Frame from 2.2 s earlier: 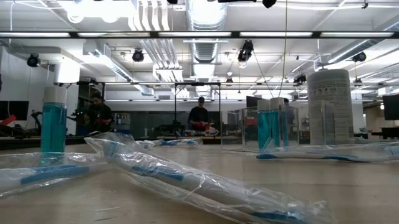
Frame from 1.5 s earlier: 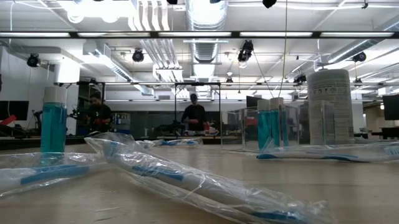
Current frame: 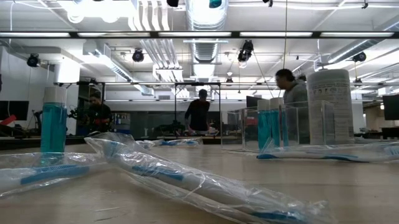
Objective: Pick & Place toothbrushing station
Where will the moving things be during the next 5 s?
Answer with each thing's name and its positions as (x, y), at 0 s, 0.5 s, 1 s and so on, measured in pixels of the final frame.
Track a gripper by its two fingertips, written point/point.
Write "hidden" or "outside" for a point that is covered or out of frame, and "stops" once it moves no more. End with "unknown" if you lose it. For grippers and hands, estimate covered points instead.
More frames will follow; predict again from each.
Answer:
blue mouthwash bottle: (214, 1) (214, 1) (216, 1) (231, 3) (242, 38) (248, 66) (250, 80) (249, 84) (253, 74) (254, 61) (252, 55)
robot's left gripper: outside outside outside outside (232, 18)/(235, 12) (242, 48)/(245, 43) (242, 59)/(246, 54) (242, 64)/(245, 59) (246, 52)/(250, 47) (244, 35)/(248, 30) (244, 33)/(247, 28)
robot's right gripper: outside outside outside outside outside outside outside outside outside/(259, 1) (294, 48)/(300, 52) (324, 109)/(334, 112)

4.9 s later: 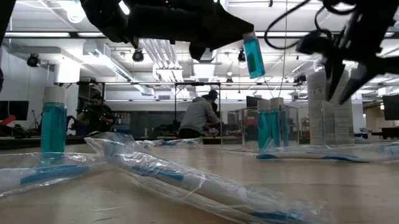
blue mouthwash bottle: (252, 55) (252, 55) (252, 55) (252, 55) (252, 55) (252, 55) (249, 61) (245, 68) (239, 77) (233, 87) (227, 91)
blue mouthwash bottle: (278, 124) (278, 124) (277, 124) (274, 124) (255, 124) (251, 121) (241, 123) (236, 124) stops
blue mouthwash bottle: (264, 124) (264, 124) (264, 124) (262, 124) (246, 124) (241, 121) (231, 123) (226, 124) stops
clear acrylic organizer: (276, 128) (276, 128) (276, 128) (272, 128) (253, 128) (244, 125) (244, 127) stops
robot's left gripper: (244, 33)/(247, 28) (244, 33)/(247, 28) (244, 33)/(247, 27) (244, 33)/(247, 27) (244, 33)/(247, 28) (244, 34)/(247, 28) (244, 34)/(247, 28) (239, 45)/(242, 40) (233, 62)/(236, 59) (228, 71)/(231, 68) (223, 69)/(228, 66)
robot's right gripper: (328, 101)/(338, 103) (308, 130)/(317, 136) (293, 120)/(301, 127) (285, 110)/(292, 118) (259, 111)/(265, 120) (254, 112)/(259, 121) (263, 94)/(267, 103) (267, 62)/(270, 70) outside outside/(254, 1) outside

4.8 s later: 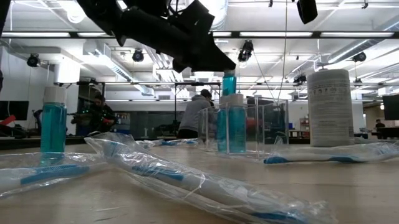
blue mouthwash bottle: (229, 92) (223, 90) (218, 87) (214, 85) (214, 87) (219, 86) (225, 85) (230, 84) (235, 90) (238, 105) (242, 120)
robot's left gripper: (225, 68)/(229, 66) (218, 63)/(224, 61) (211, 56)/(216, 52) (210, 61)/(216, 57) (209, 69)/(215, 66) (214, 66)/(219, 61) (219, 62)/(224, 57) (224, 55)/(229, 49) (227, 76)/(232, 71) (227, 88)/(232, 84) (226, 86)/(232, 82)

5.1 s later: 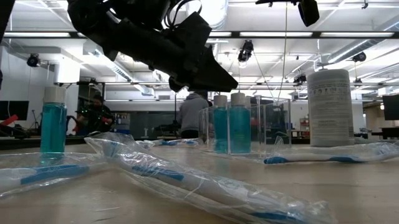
robot's left gripper: (226, 86)/(232, 82) (224, 42)/(231, 37) (192, 11)/(196, 1) (133, 29)/(131, 19) (109, 29)/(105, 21) (67, 47)/(58, 36) (49, 55)/(36, 44) (47, 74)/(33, 65) (56, 78)/(45, 71) (55, 81)/(43, 74) (50, 83)/(36, 74)
robot's right gripper: outside/(256, 2) outside/(256, 3) (255, 1)/(258, 9) (257, 8)/(261, 16) stops

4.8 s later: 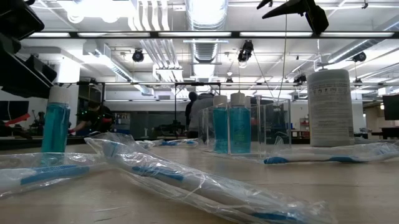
robot's left gripper: (56, 84)/(44, 76) (52, 80)/(39, 70) (57, 81)/(46, 72) (60, 80)/(50, 71) (60, 81)/(51, 70) (60, 81)/(51, 71) (59, 81)/(51, 70) (60, 83)/(49, 69) (58, 84)/(45, 70) (61, 90)/(48, 77) (65, 86)/(53, 73)

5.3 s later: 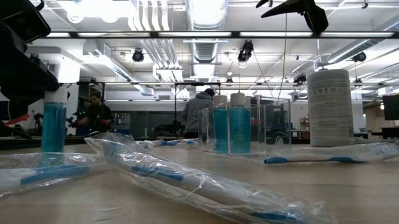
blue mouthwash bottle: (54, 126) (64, 115) (74, 104) (95, 92) (129, 73) (165, 61) (204, 65) (225, 69) (232, 74) (231, 77) (230, 78)
robot's left gripper: (63, 84)/(55, 74) (65, 79)/(58, 70) (78, 64)/(73, 54) (100, 64)/(97, 57) (135, 43)/(135, 35) (165, 36)/(167, 29) (207, 39)/(210, 32) (224, 43)/(228, 37) (231, 56)/(235, 51) (221, 59)/(225, 55) (223, 57)/(228, 52)

